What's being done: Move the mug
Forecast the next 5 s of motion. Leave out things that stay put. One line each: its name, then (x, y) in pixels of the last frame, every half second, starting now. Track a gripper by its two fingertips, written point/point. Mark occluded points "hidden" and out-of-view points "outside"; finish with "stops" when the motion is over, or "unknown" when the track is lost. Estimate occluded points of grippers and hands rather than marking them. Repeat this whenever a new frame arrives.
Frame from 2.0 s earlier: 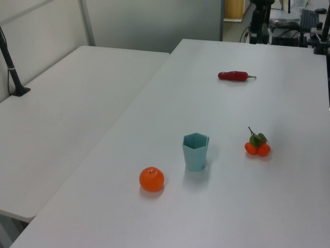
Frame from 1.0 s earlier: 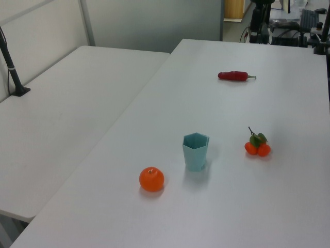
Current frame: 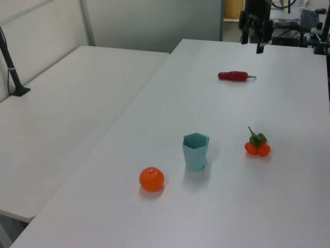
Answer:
light blue hexagonal mug: (196, 151) (196, 151) (196, 151) (196, 151) (196, 151) (196, 151) (194, 151) (190, 150) (189, 149) (187, 143) (187, 117)
gripper: (245, 45)/(258, 53) (234, 66)/(251, 74) (217, 87)/(232, 96) (213, 107)/(225, 113) (205, 127)/(215, 132) (202, 134)/(211, 140) (201, 143)/(206, 147) (201, 143)/(205, 147) (201, 142)/(205, 146) (199, 138)/(203, 142) (199, 114)/(202, 118)

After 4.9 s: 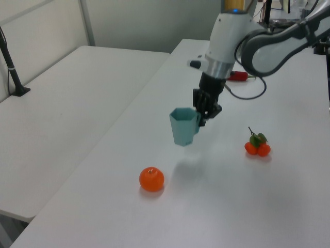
light blue hexagonal mug: (185, 126) (197, 82) (220, 55) (236, 60) (238, 79) (241, 93) (240, 97) (243, 98) stops
gripper: (197, 122)/(201, 126) (211, 82)/(214, 86) (236, 55)/(237, 58) (253, 58)/(253, 61) (253, 80)/(253, 83) (256, 92)/(256, 95) (255, 97)/(256, 100) (255, 93)/(256, 101) (261, 85)/(261, 94) (267, 55)/(264, 62) (274, 25)/(268, 31)

